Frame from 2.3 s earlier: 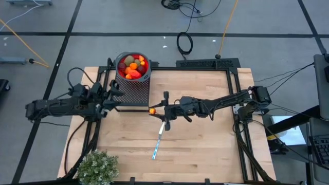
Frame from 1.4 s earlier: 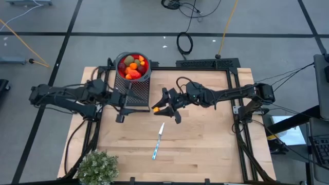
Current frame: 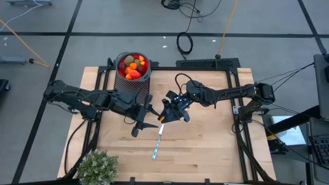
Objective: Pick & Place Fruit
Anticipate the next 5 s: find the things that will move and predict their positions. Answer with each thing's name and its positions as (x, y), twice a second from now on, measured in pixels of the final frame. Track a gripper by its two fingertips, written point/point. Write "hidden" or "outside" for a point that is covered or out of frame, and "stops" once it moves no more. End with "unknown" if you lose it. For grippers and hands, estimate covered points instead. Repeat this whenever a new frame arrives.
small orange fruit: (162, 118) (162, 120) (161, 120) (160, 120) (159, 120) (152, 108) (141, 87) (129, 66) (127, 60) (128, 60) (132, 63)
robot's left gripper: (162, 117)/(159, 126) (166, 120)/(163, 128) (166, 122)/(164, 127) (165, 123)/(164, 126) (164, 122)/(162, 126) (154, 111)/(153, 114) (141, 81)/(143, 85) (128, 62)/(130, 65) (127, 57)/(129, 59) (127, 56)/(130, 58) (132, 62)/(134, 63)
robot's right gripper: (161, 122)/(158, 120) (161, 122)/(159, 120) (162, 123)/(159, 121) (162, 123)/(159, 120) (162, 123)/(158, 120) (163, 123)/(161, 120) (163, 121)/(162, 120) (163, 117)/(163, 117) (172, 109)/(172, 109) (183, 101)/(183, 101) (190, 101)/(190, 101)

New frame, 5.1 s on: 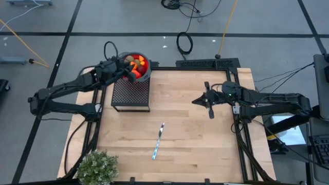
small orange fruit: (133, 64) (136, 69) (139, 73) (140, 73) stops
robot's left gripper: (132, 62)/(135, 64) (134, 66)/(136, 67) (139, 71)/(141, 73) (139, 71)/(141, 73) (138, 68)/(143, 72) (138, 69)/(141, 73) (143, 81)/(145, 87) (150, 96)/(152, 102) (154, 105)/(157, 111) (157, 123)/(161, 129) (157, 144)/(162, 147)
robot's right gripper: (191, 102)/(191, 102) (197, 102)/(197, 102) (197, 101)/(197, 101) (197, 101)/(197, 101) (197, 101)/(197, 101) (197, 101)/(197, 101) (198, 101)/(198, 101) (201, 103)/(201, 103) (203, 104)/(203, 104) (202, 109)/(202, 109) (204, 115)/(204, 115)

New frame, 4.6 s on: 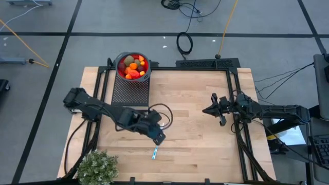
knife with blue handle: (158, 141) (158, 141) (158, 141) (158, 141) (158, 141) (159, 140) (161, 137) (164, 133) (166, 126) (167, 113) (164, 103)
robot's left gripper: (158, 127)/(163, 132) (156, 145)/(162, 149) (155, 147)/(160, 150) (154, 144)/(159, 147) (154, 148)/(159, 151) (155, 149)/(157, 150) (156, 149)/(157, 150) (159, 144)/(159, 144) (163, 135)/(163, 135) (163, 119)/(163, 120) (156, 112)/(157, 112)

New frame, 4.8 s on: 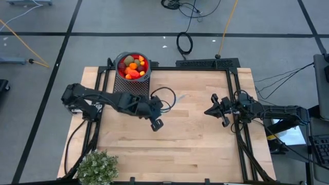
knife with blue handle: (168, 105) (157, 99) (152, 95) (152, 95) (151, 96) (148, 95) (137, 93) (135, 93) (134, 93) stops
robot's left gripper: (161, 114)/(161, 115) (147, 103)/(147, 104) (140, 97)/(140, 97) (140, 96)/(139, 97) (141, 96)/(141, 97) (139, 98)/(139, 99) (127, 93)/(127, 94) (126, 94)/(126, 96) (125, 93)/(125, 95) stops

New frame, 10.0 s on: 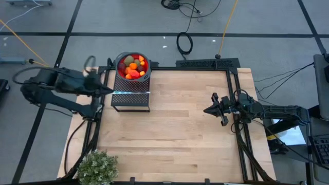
robot's left gripper: (115, 92)/(115, 92) (106, 85)/(106, 85) (110, 95)/(110, 95) (109, 103)/(109, 103) (115, 105)/(115, 105) (123, 113)/(123, 113) (127, 116)/(127, 116) stops

